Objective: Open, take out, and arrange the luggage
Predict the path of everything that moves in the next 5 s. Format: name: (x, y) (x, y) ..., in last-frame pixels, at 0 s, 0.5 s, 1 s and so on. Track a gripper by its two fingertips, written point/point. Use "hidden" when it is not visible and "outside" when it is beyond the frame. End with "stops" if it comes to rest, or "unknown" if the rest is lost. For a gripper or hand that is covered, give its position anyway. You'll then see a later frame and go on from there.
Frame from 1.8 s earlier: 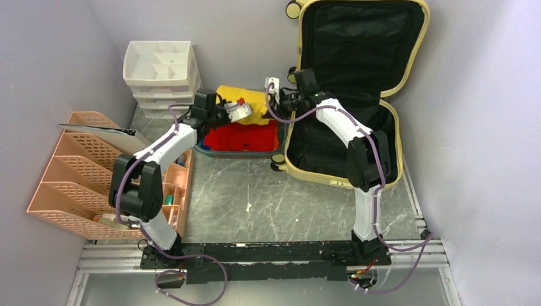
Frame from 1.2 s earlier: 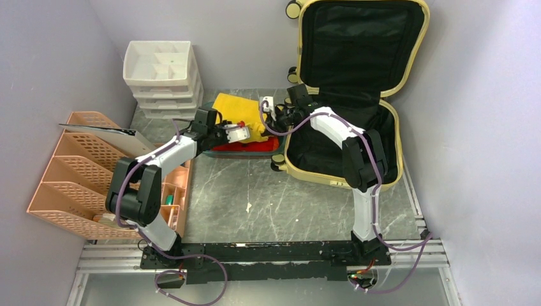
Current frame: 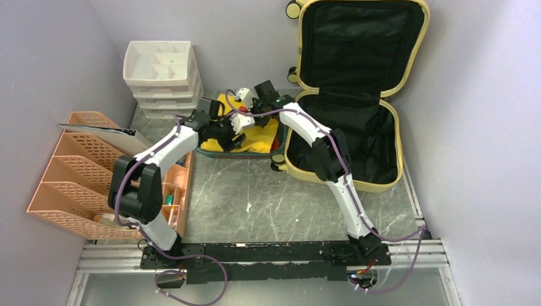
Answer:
robot's left gripper: (236, 132)/(241, 146) (253, 140)/(256, 150) (218, 126)/(226, 138) (217, 136)/(223, 147) (216, 86)/(226, 99) (227, 116)/(233, 122) (222, 113)/(229, 119) (205, 105)/(218, 114) (198, 127)/(210, 134) (192, 125)/(204, 132) (187, 121)/(199, 128)
robot's right gripper: (256, 125)/(256, 124) (259, 117)/(263, 112) (257, 128)/(259, 125) (263, 146)/(263, 145) (261, 114)/(261, 114) (259, 123)/(259, 123) (260, 119)/(260, 119) (253, 122)/(253, 122) (252, 147)/(252, 146) (282, 89)/(295, 75) (315, 48)/(335, 37)

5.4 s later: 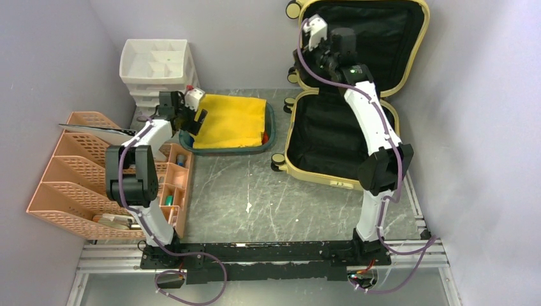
folded yellow cloth: (229, 122) (228, 122) (228, 122) (228, 122) (240, 123) (241, 117) (241, 113) (241, 112) (242, 108) (241, 100) (242, 92)
teal plastic tub: (227, 127) (227, 127) (227, 127) (227, 127) (239, 128) (240, 123) (241, 119) (241, 118) (241, 115) (240, 107) (239, 100)
red cloth: (231, 128) (231, 128) (231, 128) (231, 128) (241, 129) (242, 124) (243, 120) (243, 119) (243, 115) (242, 107) (241, 100)
robot's left gripper: (182, 116)/(199, 126) (163, 102)/(182, 111) (167, 103)/(186, 111) (175, 117)/(192, 126) (190, 129)/(202, 137) (193, 113)/(204, 121) (187, 85)/(207, 98) (236, 118)/(244, 140) (235, 124)/(241, 142) (232, 116)/(239, 132) (226, 107)/(234, 123)
robot's right gripper: (293, 66)/(311, 53) (261, 111)/(274, 97) (263, 125)/(277, 113) (268, 126)/(276, 119) (281, 116)/(283, 114) (281, 112)/(285, 110) (269, 94)/(283, 86) (286, 107)/(298, 90) (300, 116)/(311, 100) (304, 116)/(315, 101) (305, 115)/(317, 100)

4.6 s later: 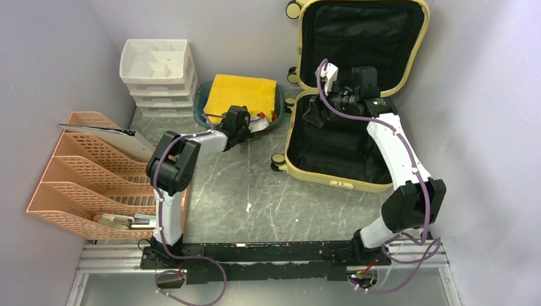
robot's left gripper: (231, 115)/(238, 131) (225, 107)/(233, 122) (225, 105)/(234, 122) (220, 97)/(233, 115) (215, 105)/(230, 123) (213, 108)/(228, 125) (212, 109)/(227, 127) (220, 98)/(237, 115) (258, 53)/(276, 66) (281, 55)/(296, 67) (293, 65)/(308, 78)
robot's right gripper: (304, 116)/(315, 101) (305, 115)/(317, 100) (313, 84)/(331, 70) (337, 24)/(361, 8) (350, 17)/(368, 2) (352, 9)/outside (357, 5)/(357, 5) (354, 19)/(355, 19) (338, 59)/(360, 52) (347, 102)/(369, 95) (380, 95)/(404, 94)

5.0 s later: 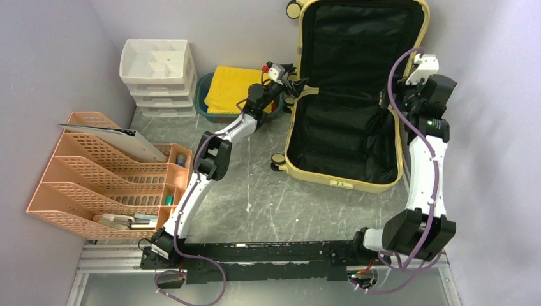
pale yellow suitcase: (350, 96) (350, 96) (350, 96) (351, 96) (351, 97) (350, 101) (349, 109) (349, 117) (349, 125) stops
robot's left gripper: (293, 65)/(308, 78) (292, 83)/(305, 97) (272, 83)/(283, 99) (264, 101)/(275, 116) (263, 100)/(274, 114) (272, 96)/(284, 105) (271, 121)/(281, 128) (258, 137)/(268, 146) (256, 140)/(265, 149) (254, 142)/(264, 152) (270, 121)/(280, 135)
robot's right gripper: (383, 92)/(406, 92) (408, 47)/(431, 50) (412, 44)/(431, 46) (415, 43)/(418, 43) (415, 49)/(415, 49) (413, 64)/(414, 64) (409, 85)/(416, 87) (399, 105)/(420, 117) (389, 129)/(409, 142) (388, 146)/(411, 157) (395, 166)/(422, 173)

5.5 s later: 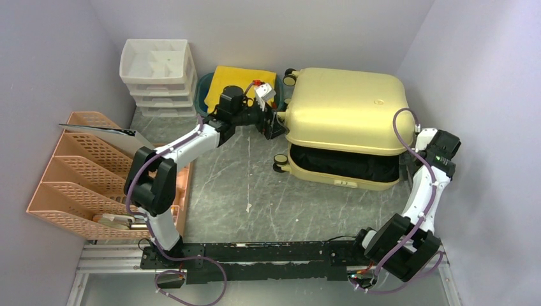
robot's left gripper: (279, 116)/(289, 130) (290, 118)/(299, 133) (284, 122)/(294, 136) (265, 111)/(276, 131) (255, 145)/(262, 166) (266, 156)/(270, 178) (278, 157)/(280, 180) (285, 167)/(284, 187) (289, 158)/(290, 174) (289, 162)/(289, 171) (261, 180)/(261, 180)
robot's right gripper: (407, 176)/(437, 176) (417, 197)/(443, 183) (410, 148)/(442, 143) (406, 118)/(431, 124) (389, 58)/(412, 64) (371, 75)/(391, 81) (376, 70)/(398, 74) (377, 79)/(400, 83) (378, 81)/(401, 85) (379, 82)/(401, 85) (384, 81)/(407, 86)

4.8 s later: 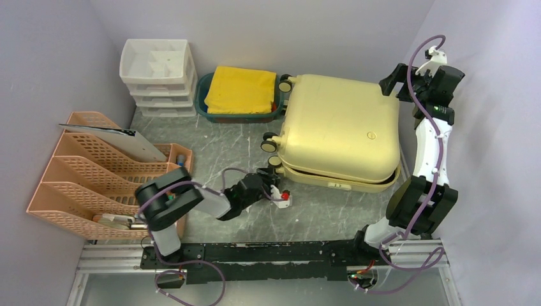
pale yellow suitcase: (338, 133) (338, 133) (339, 132) (340, 131) (335, 140) (323, 158) (319, 161) (321, 159) (334, 154) (347, 148) (353, 145)
robot's left gripper: (274, 168)/(274, 176) (246, 174)/(247, 186) (277, 157)/(276, 177) (284, 160)/(284, 168) (277, 173)/(276, 184) (260, 189)/(258, 200) (253, 189)/(251, 200) (249, 182)/(248, 197) (254, 180)/(253, 195) (283, 172)/(283, 188) (290, 170)/(292, 187)
robot's right gripper: (381, 82)/(404, 86) (390, 73)/(413, 79) (388, 78)/(411, 85) (389, 74)/(413, 79) (391, 73)/(414, 79) (391, 79)/(414, 85) (382, 100)/(405, 102) (389, 122)/(412, 123) (392, 119)/(418, 112) (369, 135)/(389, 120) (364, 161)/(376, 138)

